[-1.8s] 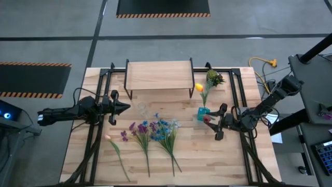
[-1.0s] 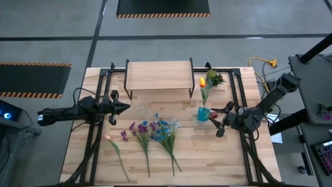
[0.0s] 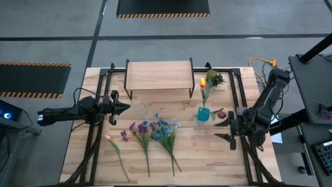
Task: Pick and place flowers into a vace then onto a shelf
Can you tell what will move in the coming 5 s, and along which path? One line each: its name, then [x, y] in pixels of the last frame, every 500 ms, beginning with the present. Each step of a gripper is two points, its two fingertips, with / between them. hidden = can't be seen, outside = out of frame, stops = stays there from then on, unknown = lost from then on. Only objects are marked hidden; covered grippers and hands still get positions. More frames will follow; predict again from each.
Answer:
robot's right gripper: [214, 134]/[214, 127] [226, 153]/[221, 144] [219, 144]/[218, 140] [229, 132]/[229, 131] [215, 134]/[215, 134] [207, 128]/[207, 128] [207, 128]/[207, 128] [211, 124]/[211, 124] [214, 124]/[214, 124] stops

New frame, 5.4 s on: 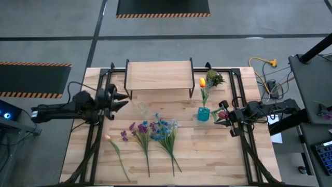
robot's left gripper: [130, 97]/[129, 101] [138, 98]/[139, 101] [131, 105]/[134, 108] [132, 126]/[136, 128] [127, 144]/[131, 144] [122, 151]/[127, 151] [117, 154]/[122, 154] [119, 155]/[124, 155] [119, 157]/[122, 157] [119, 158]/[120, 158] [115, 159]/[119, 160]

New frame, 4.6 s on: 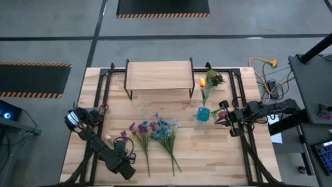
pink tulip: [117, 153] [117, 153] [116, 154] [118, 153] [121, 146] [126, 136] [130, 118] [135, 102] [138, 90] [141, 84] [143, 86]
robot's left gripper: [119, 158]/[120, 158] [116, 158]/[120, 159] [118, 157]/[121, 158] [119, 157]/[119, 157] [118, 154]/[118, 154] [126, 145]/[126, 145] [133, 129]/[133, 129] [135, 110]/[135, 110] [138, 96]/[138, 96] [140, 90]/[140, 90] [143, 91]/[143, 91]

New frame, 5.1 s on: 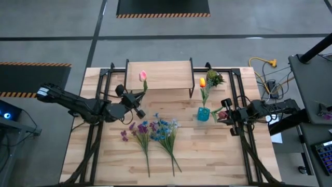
pink tulip: [144, 86] [141, 90] [137, 94] stops
robot's left gripper: [143, 92]/[143, 92] [142, 96]/[142, 96] [140, 99]/[140, 99] [140, 98]/[141, 100] [140, 93]/[144, 97] [142, 101]/[144, 106] [148, 118]/[150, 123] [151, 135]/[154, 137] [150, 147]/[155, 149] [149, 154]/[154, 156] [144, 154]/[149, 155]

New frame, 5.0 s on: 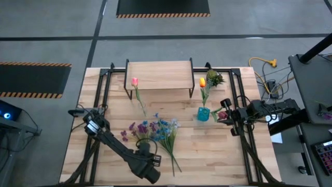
purple flower bunch: [142, 139] [142, 139] [142, 137] [143, 137] [145, 137] [139, 134] [141, 125] [144, 114] [148, 106] [150, 103] [151, 100]
robot's left gripper: [144, 154]/[149, 155] [145, 155]/[150, 156] [146, 151]/[149, 152] [146, 151]/[146, 151] [142, 153]/[142, 153] [131, 150]/[131, 150] [122, 157]/[123, 157] [126, 134]/[126, 134] [130, 105]/[130, 105] [140, 104]/[140, 104] [146, 98]/[146, 98]

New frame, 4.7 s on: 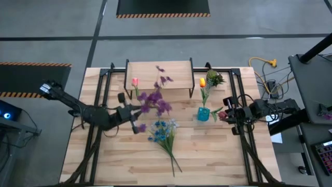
purple flower bunch: [151, 101] [151, 98] [150, 96] [149, 96] [148, 97] [147, 97] [145, 99] [142, 100] stops
robot's left gripper: [146, 104]/[146, 104] [146, 98]/[146, 98] [148, 95]/[148, 95] [147, 100]/[147, 100] [146, 101]/[146, 101] [144, 102]/[144, 103] [144, 101]/[144, 103] [143, 97]/[145, 104] [147, 96]/[150, 105] [142, 94]/[145, 103] [137, 96]/[140, 106]

